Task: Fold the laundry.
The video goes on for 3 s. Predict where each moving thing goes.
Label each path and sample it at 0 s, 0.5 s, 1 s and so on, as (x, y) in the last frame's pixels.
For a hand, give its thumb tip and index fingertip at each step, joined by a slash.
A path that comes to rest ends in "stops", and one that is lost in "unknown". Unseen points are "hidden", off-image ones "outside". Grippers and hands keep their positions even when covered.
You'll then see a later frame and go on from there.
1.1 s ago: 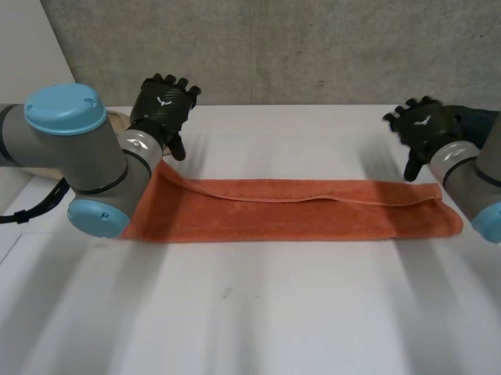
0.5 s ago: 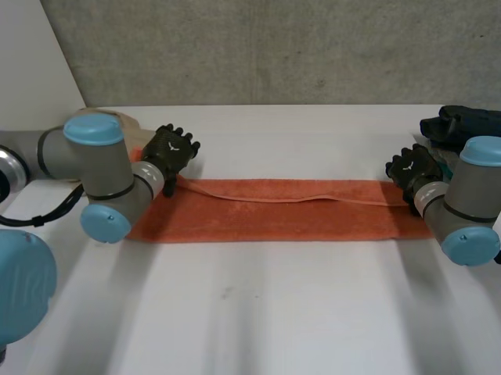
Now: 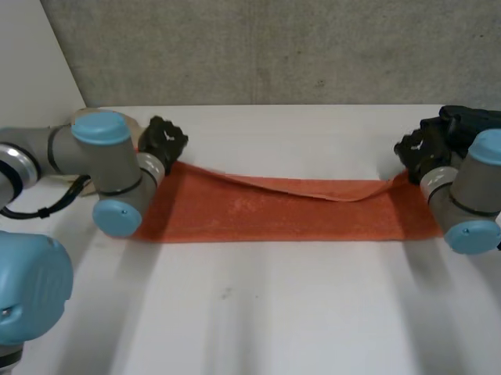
orange towel: (284, 205) (294, 207) (290, 194) (282, 178) (275, 162) (300, 226) (292, 206)
left robot hand: (171, 166)/(182, 148) (123, 200)/(142, 182) (122, 199)/(141, 179) (132, 189)/(150, 167) (142, 180)/(158, 155) (109, 268)/(143, 246) (176, 168)/(188, 156)
right robot hand: (413, 179)/(402, 159) (482, 213)/(464, 198) (474, 205)/(457, 190) (445, 187)/(432, 170) (417, 169)/(407, 151) (496, 255)/(470, 235) (438, 172)/(432, 157)

